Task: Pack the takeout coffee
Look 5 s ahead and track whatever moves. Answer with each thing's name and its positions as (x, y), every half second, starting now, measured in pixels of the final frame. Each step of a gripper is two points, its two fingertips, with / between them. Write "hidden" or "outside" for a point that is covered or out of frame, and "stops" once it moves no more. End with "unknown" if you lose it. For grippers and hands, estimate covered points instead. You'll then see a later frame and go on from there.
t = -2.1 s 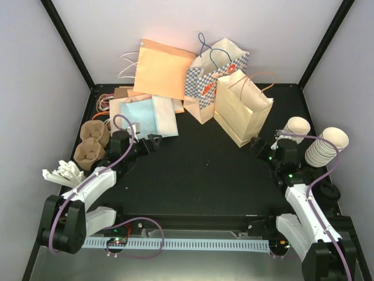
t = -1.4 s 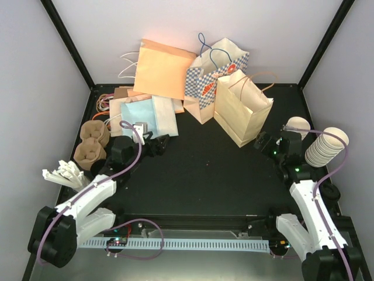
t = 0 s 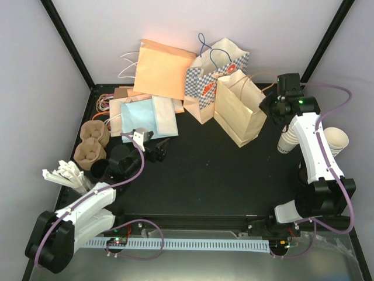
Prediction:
plain kraft paper bag: (242, 109) (238, 109) (234, 119) (225, 129) (223, 140) (228, 128) (237, 120) (243, 119) stops
robot's left gripper: (153, 133)/(170, 140) (153, 132)/(170, 140) (157, 133)/(173, 142) (157, 134)/(173, 142) (157, 134)/(173, 142) (152, 133)/(170, 140) (143, 133)/(162, 137) (131, 126)/(153, 126) (122, 112)/(147, 110) (100, 122)/(120, 124) (94, 128)/(109, 131)
robot's right gripper: (263, 105)/(269, 113) (261, 109)/(261, 109) (253, 122)/(253, 122) (232, 149)/(232, 149) (235, 165)/(235, 165) (240, 140)/(240, 140) (259, 120)/(263, 122) (265, 102)/(280, 110) (215, 117)/(230, 115) (206, 123)/(219, 120) (207, 127)/(219, 123)

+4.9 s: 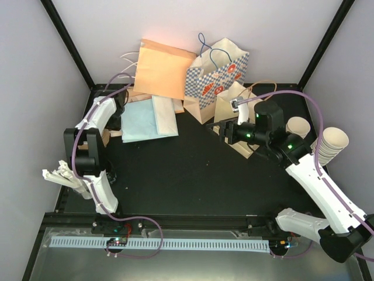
brown pulp cup carrier: (91, 143) (91, 143) (91, 143) (91, 143) (85, 136) (80, 121) (111, 114) (153, 135) (169, 145) (175, 150) (179, 153)
robot's left gripper: (94, 127)/(109, 130) (91, 128)/(103, 130) (93, 128)/(99, 129) (94, 127)/(95, 128) (88, 123)/(89, 123) (87, 109)/(87, 109) (119, 102)/(120, 102) (168, 129)/(169, 130) (187, 145)/(192, 148) (196, 148)/(210, 156) (183, 138)/(183, 139)
robot's right gripper: (207, 127)/(220, 123) (206, 127)/(218, 123) (205, 128)/(218, 123) (205, 128)/(217, 124) (205, 128)/(217, 124) (204, 128)/(217, 124) (215, 121)/(230, 117) (246, 116)/(265, 115) (252, 115)/(272, 115) (249, 115)/(268, 115) (244, 116)/(264, 116)

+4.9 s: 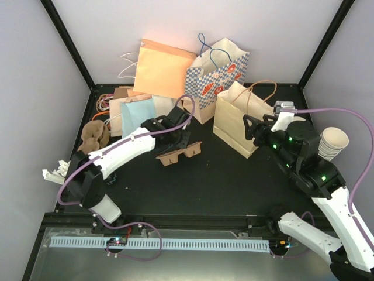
brown pulp cup carrier: (179, 153) (180, 153) (183, 157) (185, 161) (185, 161) (185, 161) (185, 161) (185, 161) (184, 158) (185, 156) (186, 155)
robot's left gripper: (183, 139)/(184, 139) (181, 142)/(181, 142) (189, 160)/(189, 160) (178, 154)/(185, 156) (141, 142)/(162, 141) (131, 137)/(154, 136) (126, 136)/(149, 134) (126, 135)/(149, 134) (126, 136)/(149, 135) (127, 135)/(150, 135) (132, 132)/(154, 133)
robot's right gripper: (245, 116)/(264, 116) (242, 117)/(262, 116) (242, 117)/(261, 116) (227, 122)/(245, 121) (203, 140)/(222, 136) (182, 159)/(199, 152) (177, 163)/(193, 157) (179, 164)/(192, 159) (180, 161)/(190, 157) (181, 146)/(191, 143) (203, 105)/(217, 103)

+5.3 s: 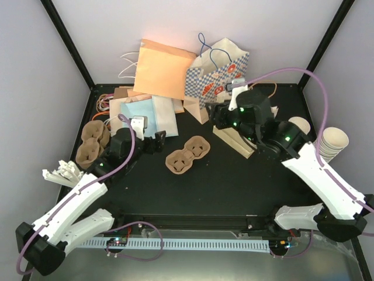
brown pulp cup carrier: (188, 155) (188, 155) (188, 155) (188, 155) (188, 155) (188, 154) (187, 143) (200, 112) (239, 94) (262, 93) (284, 97)
robot's left gripper: (143, 130)/(165, 132) (142, 128)/(163, 130) (136, 123)/(159, 126) (136, 123)/(159, 130) (135, 124)/(158, 133) (135, 124)/(158, 132) (134, 123)/(157, 132) (133, 124)/(157, 132) (160, 114)/(180, 120) (203, 94)/(219, 103) (237, 98)/(251, 105)
robot's right gripper: (206, 104)/(225, 102) (190, 143)/(207, 137) (182, 154)/(197, 148) (181, 155)/(193, 149) (183, 158)/(193, 152) (185, 158)/(193, 153) (184, 145)/(191, 141) (192, 112)/(203, 109) (239, 86)/(250, 87) (260, 91)/(268, 94) (285, 96)/(292, 102)

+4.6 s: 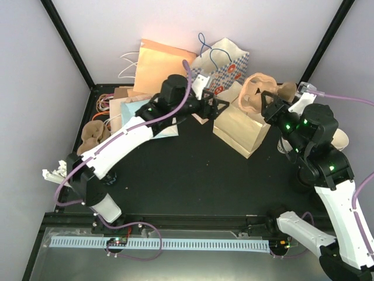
plain kraft paper bag: (243, 119) (243, 119) (243, 119) (230, 137) (208, 151) (186, 158) (185, 158) (184, 158) (181, 159) stops
brown pulp cup carrier: (266, 94) (290, 98) (290, 98) (278, 103) (249, 109) (225, 115) (200, 120) (180, 137) (178, 143) (179, 145) (181, 148)
robot's left gripper: (214, 96)/(229, 105) (239, 96)/(253, 102) (247, 99)/(252, 100) (232, 106)/(232, 106) (206, 135)/(207, 135) (184, 134)/(186, 136) (172, 135)/(177, 138) (162, 137)/(168, 139) (158, 137)/(160, 138) (157, 136)/(157, 136) (156, 134)/(156, 134)
robot's right gripper: (264, 92)/(273, 97) (288, 96)/(296, 102) (289, 96)/(297, 101) (275, 100)/(285, 103) (244, 105)/(254, 104) (223, 114)/(229, 109) (197, 122)/(201, 115) (178, 138)/(180, 131) (177, 144)/(179, 138) (180, 140)/(183, 133) (185, 150)/(188, 142)

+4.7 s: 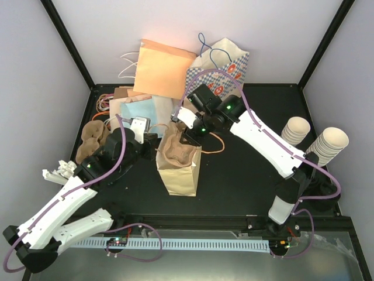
brown pulp cup carrier: (180, 146) (181, 149) (182, 152) (183, 155) (182, 156) (183, 156) (184, 160) (185, 163) (181, 162) hidden hidden
robot's left gripper: (156, 135)/(156, 135) (158, 133)/(158, 133) (155, 132)/(157, 132) (164, 130)/(165, 131) (161, 129)/(162, 130) (154, 131)/(155, 131) (152, 129)/(153, 129) (154, 128)/(154, 129) (151, 128)/(155, 129) (145, 128)/(154, 132) (164, 155)/(169, 162)
robot's right gripper: (182, 142)/(185, 136) (186, 154)/(189, 146) (187, 160)/(191, 151) (184, 157)/(188, 149) (185, 159)/(189, 152) (187, 160)/(191, 152) (191, 164)/(195, 157) (189, 168)/(192, 160) (183, 163)/(187, 156) stops

